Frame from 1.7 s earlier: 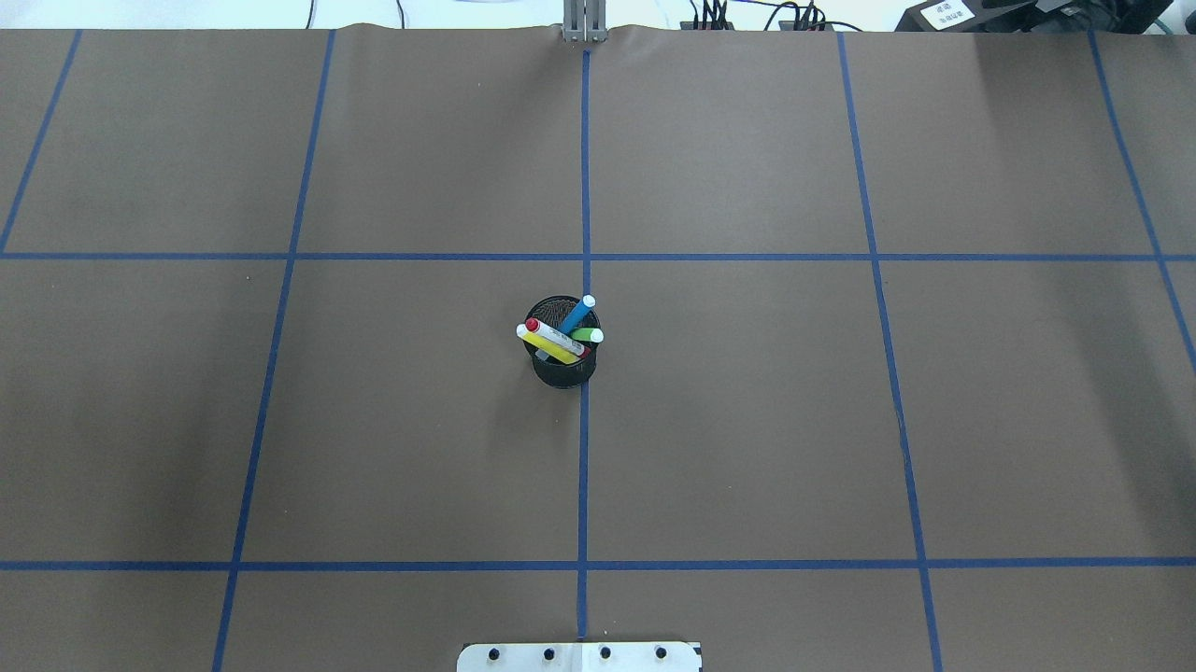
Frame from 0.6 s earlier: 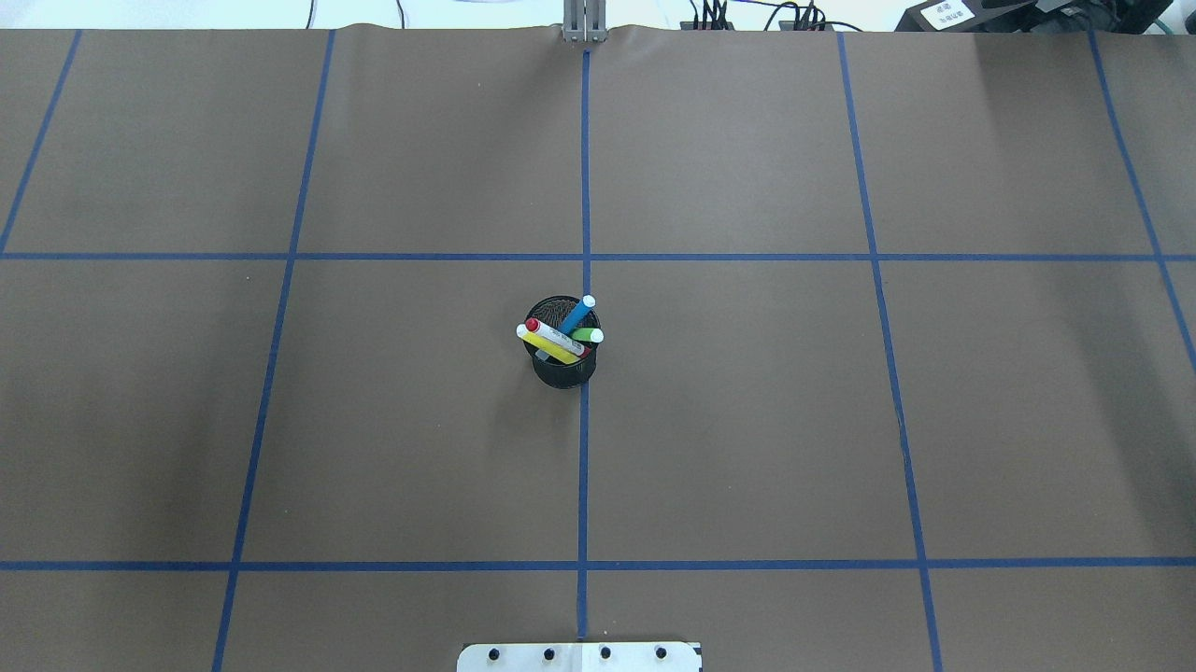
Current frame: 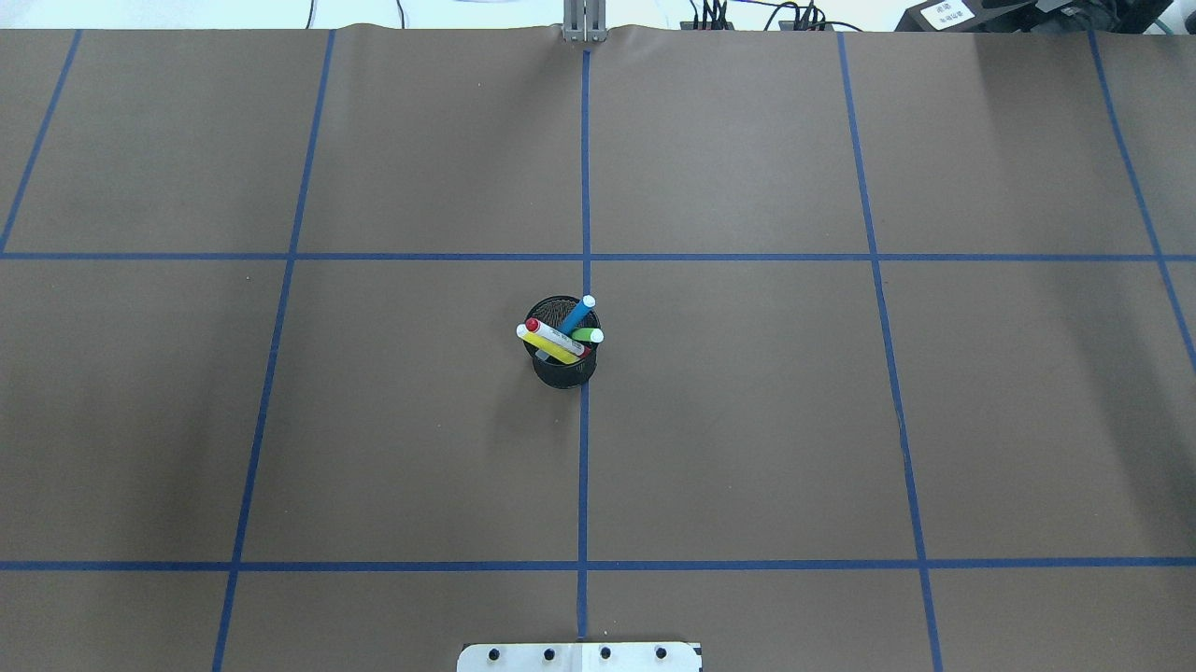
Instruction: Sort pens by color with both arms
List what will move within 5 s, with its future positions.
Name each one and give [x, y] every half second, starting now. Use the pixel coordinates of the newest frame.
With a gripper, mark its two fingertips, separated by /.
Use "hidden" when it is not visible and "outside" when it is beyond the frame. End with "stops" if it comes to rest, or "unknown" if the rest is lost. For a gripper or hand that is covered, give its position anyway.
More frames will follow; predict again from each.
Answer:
robot's right gripper: outside outside outside outside [1139, 120]/outside [978, 102]/[1055, 122] [781, 139]/[860, 163] [681, 211]/[755, 228] [617, 233]/[689, 249] [588, 263]/[659, 275] [575, 288]/[641, 296]

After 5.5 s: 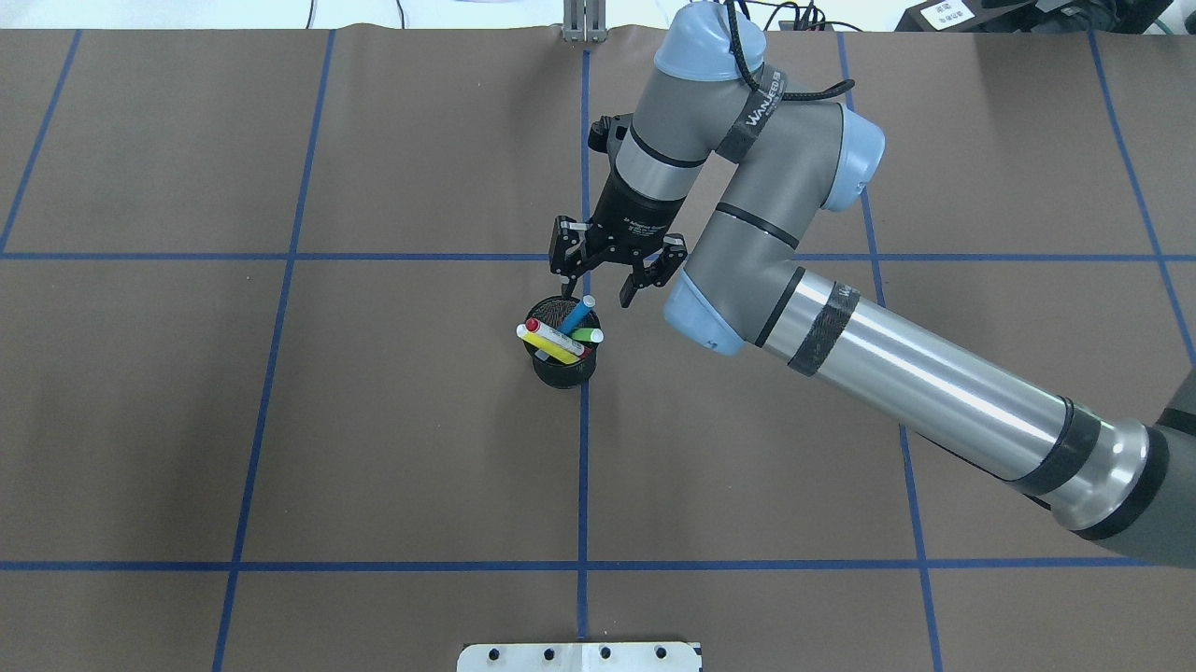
blue marker: [566, 327] [566, 327] [566, 327] [566, 327] [566, 326] [570, 320] [568, 284] [577, 198] [624, 86] [654, 32] hidden
robot's right gripper: [566, 295]/[622, 301] [567, 302]/[608, 306] [570, 306]/[602, 309] [570, 305]/[600, 308] [568, 304]/[598, 308] [572, 306]/[593, 309] [567, 271]/[582, 274] [588, 168]/[604, 172] [634, 50]/[649, 55] [665, 13]/[680, 16] [653, 46]/[668, 48]

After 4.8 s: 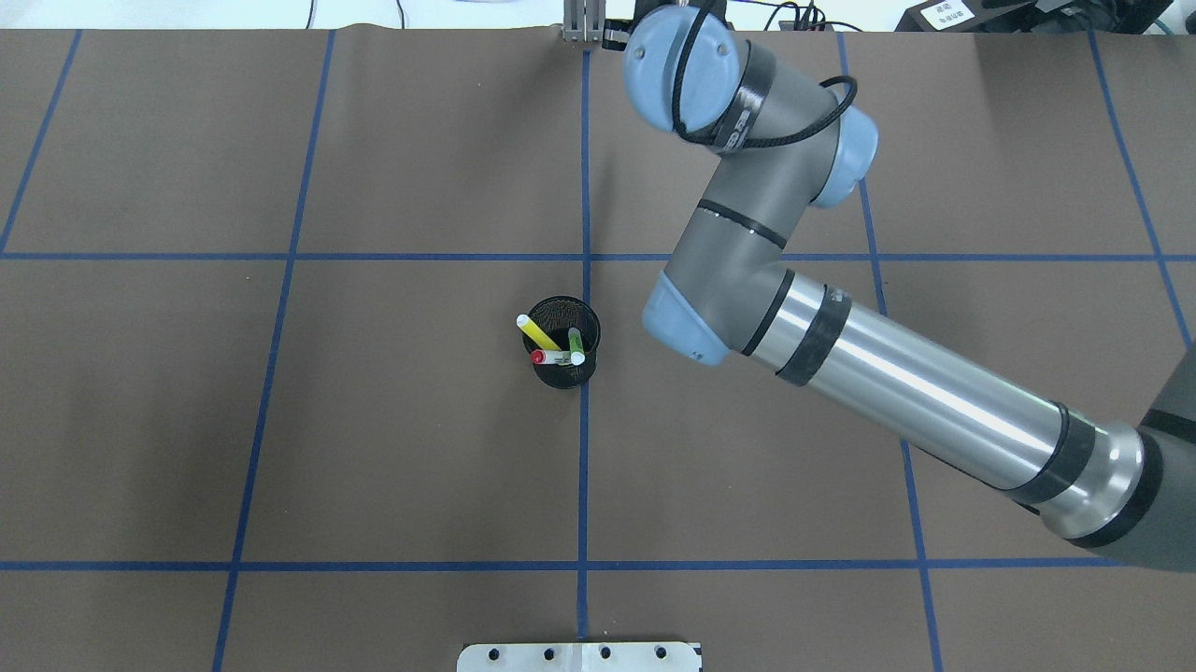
robot's left gripper: outside outside outside outside outside outside outside outside outside [144, 146]/[228, 139] [316, 218]/[397, 192]
robot's right gripper: [659, 32]/[674, 34] [642, 65]/[656, 66] [638, 74]/[652, 75] [628, 97]/[642, 97] [626, 115]/[639, 115] [634, 122]/[647, 121] [619, 125]/[663, 123] [586, 102]/[655, 100] [636, 26]/[707, 31] outside/[807, 1] [797, 19]/[870, 47]

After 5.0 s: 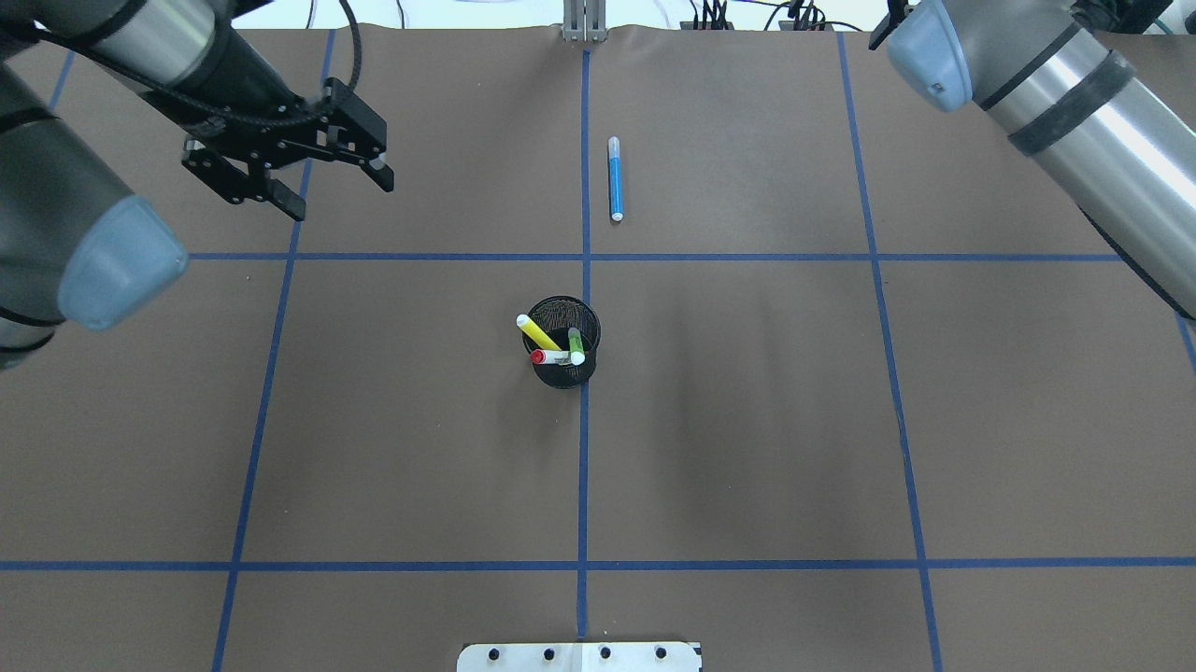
robot's left gripper: [307, 212]/[388, 186] [411, 287]/[488, 259] [466, 332]/[539, 303] [485, 348]/[555, 319] [494, 349]/[553, 324] [512, 347]/[562, 325] [521, 347]/[564, 328] [525, 349]/[561, 333] [530, 349]/[558, 336] [538, 346]/[549, 341] [543, 341]/[543, 341]
robot's right gripper: [793, 14]/[867, 43] [827, 51]/[899, 79] [836, 62]/[908, 90] [836, 65]/[908, 92] [833, 68]/[905, 95] stops

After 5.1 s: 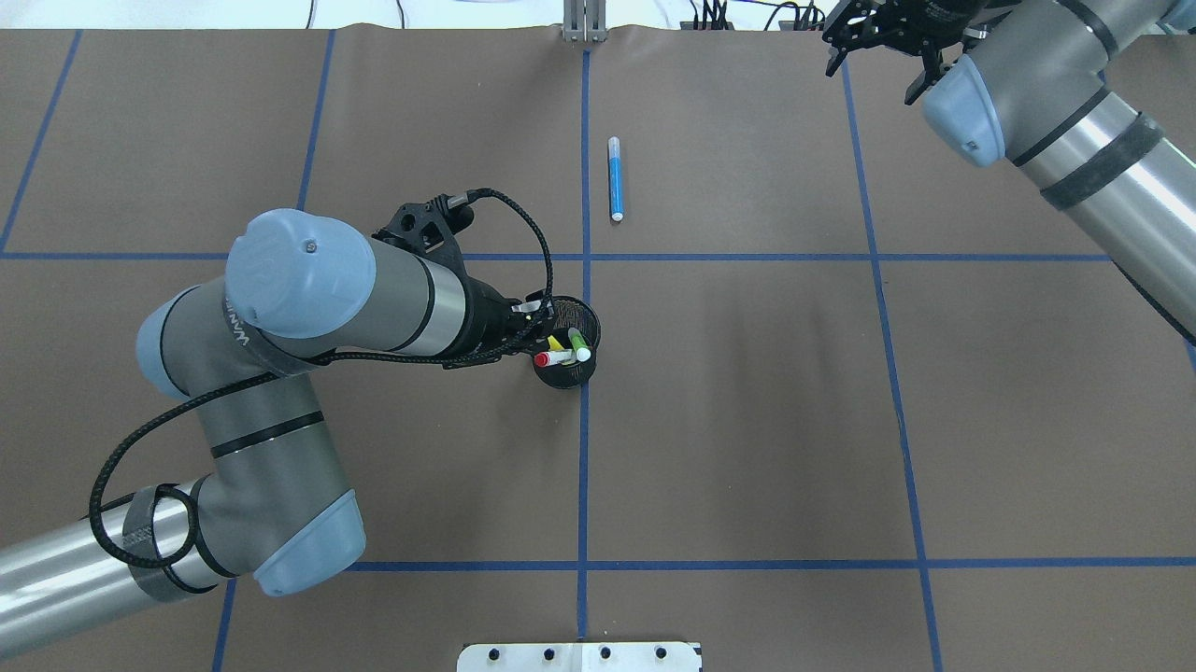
white marker with red cap: [559, 357] [559, 357] [559, 357] [559, 357] [559, 357] [559, 357] [560, 356] [561, 353] [548, 330] [512, 270] [507, 188]
robot's left gripper: [541, 341]/[542, 341] [513, 353]/[562, 331] [514, 357]/[561, 336] [525, 355]/[554, 342] [527, 359]/[556, 346] [531, 366]/[559, 354] [539, 365]/[558, 356] [545, 362]/[558, 357] [534, 351]/[548, 345] [485, 293]/[500, 285] [482, 192]/[496, 184]

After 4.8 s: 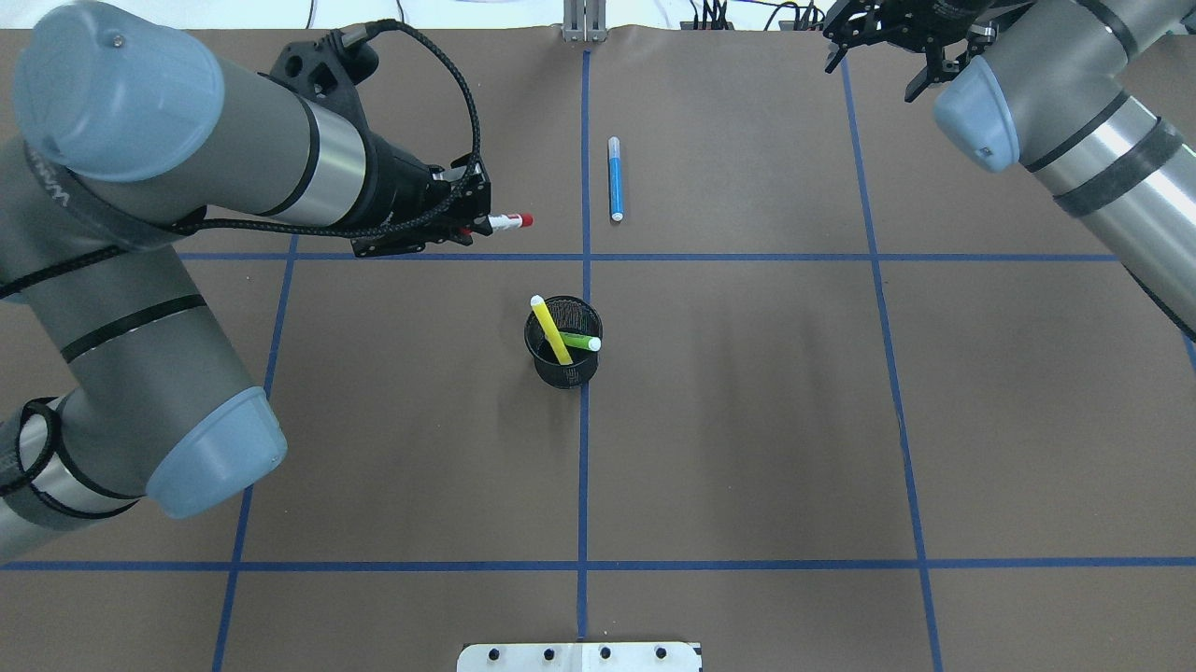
white marker with red cap: [495, 224] [529, 138] [570, 136] [573, 146] [574, 158] [593, 172] [605, 181] stops
robot's left gripper: [472, 229]/[487, 221] [513, 148]/[526, 141] [563, 153]/[575, 147] [571, 163]/[583, 157] [564, 169]/[575, 164] [575, 164]/[586, 158] [552, 155]/[603, 129] [518, 97]/[580, 68] [397, 73]/[461, 48] [343, 78]/[406, 53] [338, 80]/[402, 55]
robot's right gripper: [830, 69]/[903, 96] [827, 74]/[900, 99] [826, 77]/[899, 103] [826, 78]/[898, 104] [826, 79]/[898, 104] [824, 80]/[897, 105] [822, 81]/[895, 105] [814, 80]/[887, 104] [759, 141]/[833, 161] [670, 247]/[745, 255] [616, 342]/[692, 323]

